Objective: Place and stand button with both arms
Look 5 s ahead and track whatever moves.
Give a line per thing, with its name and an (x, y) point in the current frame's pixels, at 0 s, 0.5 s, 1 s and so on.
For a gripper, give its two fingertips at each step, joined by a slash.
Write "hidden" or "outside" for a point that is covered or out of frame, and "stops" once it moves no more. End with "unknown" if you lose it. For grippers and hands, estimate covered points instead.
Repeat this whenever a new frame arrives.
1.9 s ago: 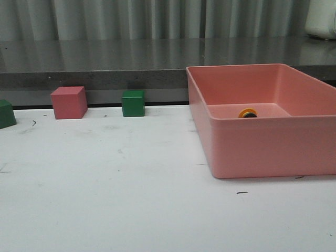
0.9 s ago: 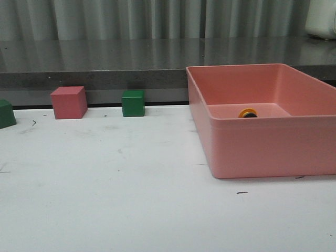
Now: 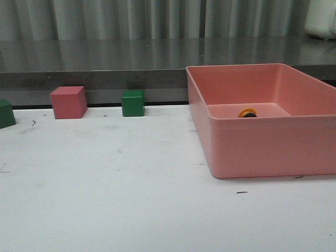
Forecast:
yellow-capped push button: (252, 126) (252, 126) (252, 126) (252, 126) (252, 126) (252, 126) (253, 118) (256, 59) (165, 22) (86, 92) (93, 146)
robot's right gripper: outside outside outside (287, 51)/(329, 55) (249, 103)/(285, 103) (239, 129)/(272, 129) (243, 134)/(262, 135) (242, 68)/(262, 71) (157, 14)/(179, 19) (39, 110)/(69, 110) (81, 156)/(106, 154)

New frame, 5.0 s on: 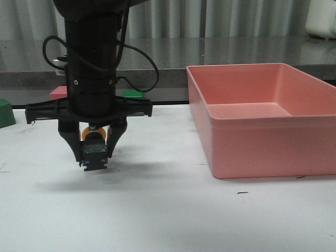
yellow-capped push button: (94, 150) (89, 163) stops
robot's left gripper: outside outside outside outside outside outside outside outside outside outside (47, 99)/(93, 97)
robot's right gripper: (81, 159)/(106, 157) (73, 176)/(99, 175) (57, 139)/(94, 140) (107, 55)/(116, 56) outside outside outside outside stops

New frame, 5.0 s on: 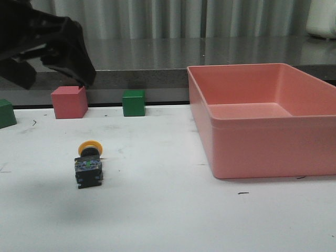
yellow-capped push button: (89, 164) (89, 164) (89, 164) (89, 128) (88, 92) (77, 59) (66, 78) (53, 133) (52, 143) (52, 147) (48, 154)
robot's left gripper: (45, 93)/(91, 91) (51, 159)/(99, 153) (60, 185)/(108, 179) (76, 181)/(100, 178) (87, 138)/(107, 136) (74, 71)/(94, 69) (69, 95)/(88, 96) (56, 151)/(73, 155) (56, 163)/(73, 166) (56, 166)/(73, 169) (53, 174)/(71, 178)

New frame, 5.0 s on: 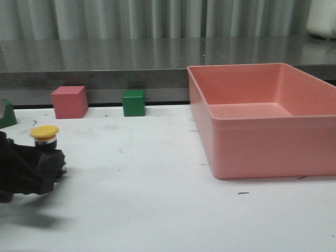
robot's left gripper: (53, 174)/(71, 178) (44, 157)/(71, 163) (19, 62)/(51, 63) outside stops

